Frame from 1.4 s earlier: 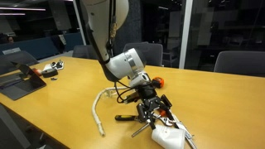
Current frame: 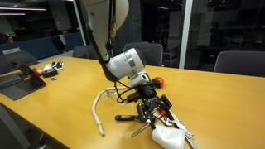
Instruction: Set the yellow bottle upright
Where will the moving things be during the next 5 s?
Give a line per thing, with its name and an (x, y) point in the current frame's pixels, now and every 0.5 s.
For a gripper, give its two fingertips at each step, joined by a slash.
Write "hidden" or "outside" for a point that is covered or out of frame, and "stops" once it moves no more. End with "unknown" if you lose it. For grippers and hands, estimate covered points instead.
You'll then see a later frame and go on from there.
yellow spray bottle: (146, 101) (146, 101) (146, 101) (146, 101) (146, 101) (146, 101) (146, 100) (146, 99) (148, 96) (150, 97) (152, 102)
gripper: (155, 128)/(172, 120) (155, 128)/(172, 119) (156, 116)/(173, 107) (145, 103)/(164, 99) (135, 99)/(152, 100) (134, 102)/(150, 105) (141, 109)/(150, 110) (142, 109)/(149, 110) (143, 104)/(152, 104) (147, 99)/(156, 99) (150, 103)/(160, 103)

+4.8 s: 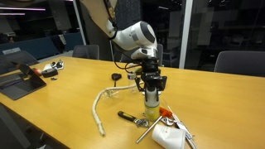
yellow spray bottle: (152, 101) (152, 103) (152, 105) (152, 108) (148, 111) (146, 114) (145, 115) (146, 115) (145, 117) (145, 120) (145, 120)
hex key with orange T-handle: (156, 123) (158, 124) (161, 125) stops
white cup: (169, 137) (172, 139) (175, 140) (177, 142) stops
gripper: (148, 102)/(158, 101) (152, 103)/(162, 102) (151, 102)/(161, 102) (148, 105)/(159, 105) (144, 109)/(155, 110) (140, 115)/(152, 115) (140, 115)/(151, 116) (140, 115)/(152, 116) (137, 111)/(153, 112) (131, 106)/(155, 107) (131, 107)/(155, 109)

